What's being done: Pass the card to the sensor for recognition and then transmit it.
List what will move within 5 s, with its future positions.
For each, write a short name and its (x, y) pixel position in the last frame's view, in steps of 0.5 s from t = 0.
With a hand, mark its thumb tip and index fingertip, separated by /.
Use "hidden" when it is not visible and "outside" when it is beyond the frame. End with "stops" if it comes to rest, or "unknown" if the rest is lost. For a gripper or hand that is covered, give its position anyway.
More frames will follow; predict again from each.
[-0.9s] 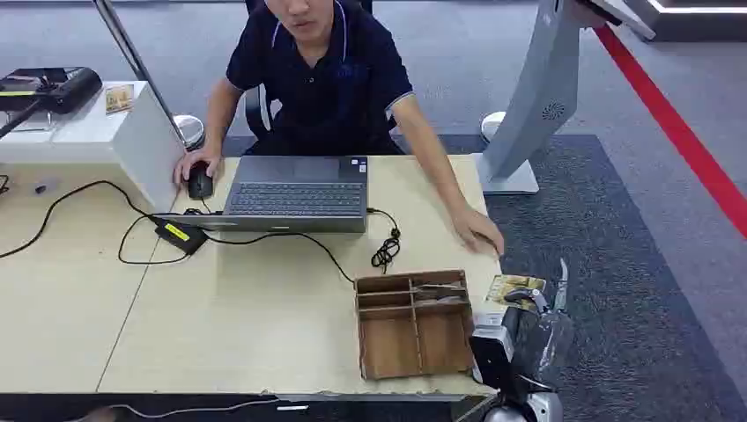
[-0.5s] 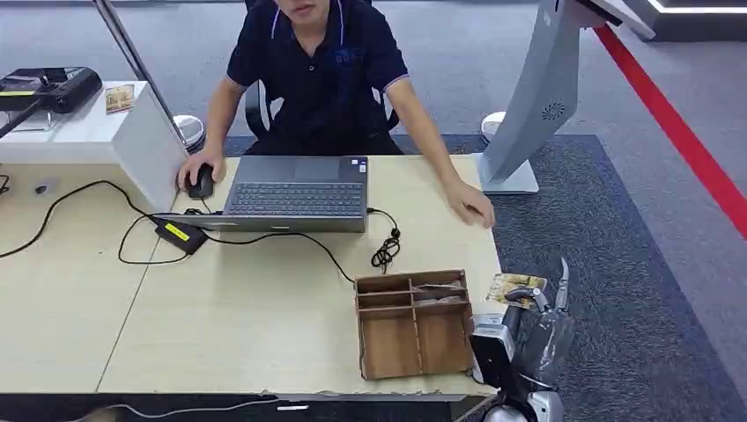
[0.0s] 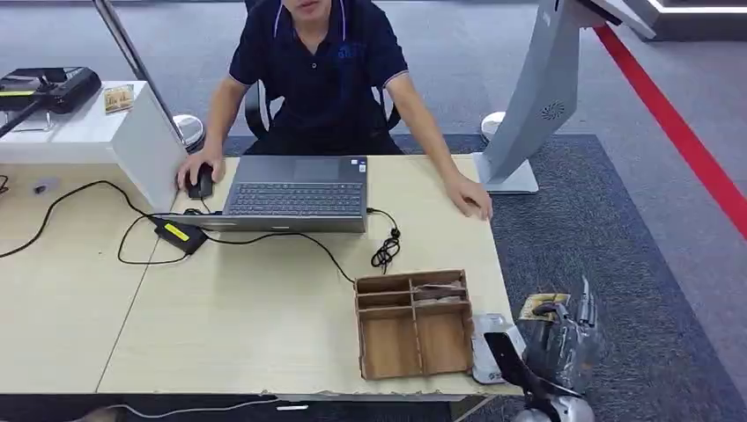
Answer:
yellow printed card: (545, 308) (559, 342) (565, 343) (576, 312) (537, 266) (487, 244) (479, 226) (476, 206) (463, 203) (468, 192) (458, 191)
robot hand: (543, 316)/(533, 311) (556, 349)/(546, 344) (559, 350)/(552, 344) (572, 319)/(564, 313) (536, 275)/(524, 272) (484, 257)/(473, 252) (447, 258)/(482, 223) (421, 273)/(486, 225) (410, 297)/(470, 245) (413, 305)/(467, 244) (419, 305)/(467, 245)
human hand on the right: (469, 215)/(484, 218) (468, 213)/(484, 218) (468, 213)/(484, 218) (481, 207)/(503, 216) (474, 208)/(500, 226) (444, 212)/(470, 236) (455, 211)/(481, 218) (471, 201)/(488, 195) (462, 199)/(477, 196) (463, 191)/(477, 189) (459, 197)/(469, 195)

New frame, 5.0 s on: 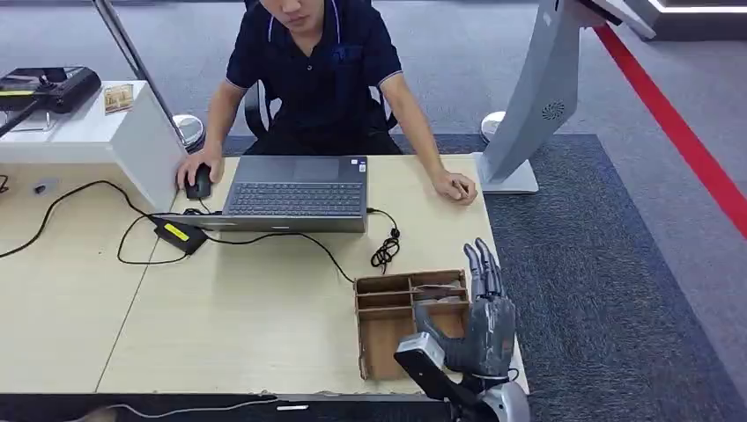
robot hand: (419, 305)/(467, 245) (428, 304)/(472, 247) (434, 307)/(473, 250) (438, 309)/(474, 251) (429, 307)/(464, 248) (424, 304)/(459, 245) (423, 305)/(459, 246) (423, 305)/(460, 247) (424, 305)/(460, 247) (425, 304)/(460, 246) (425, 294)/(461, 239)

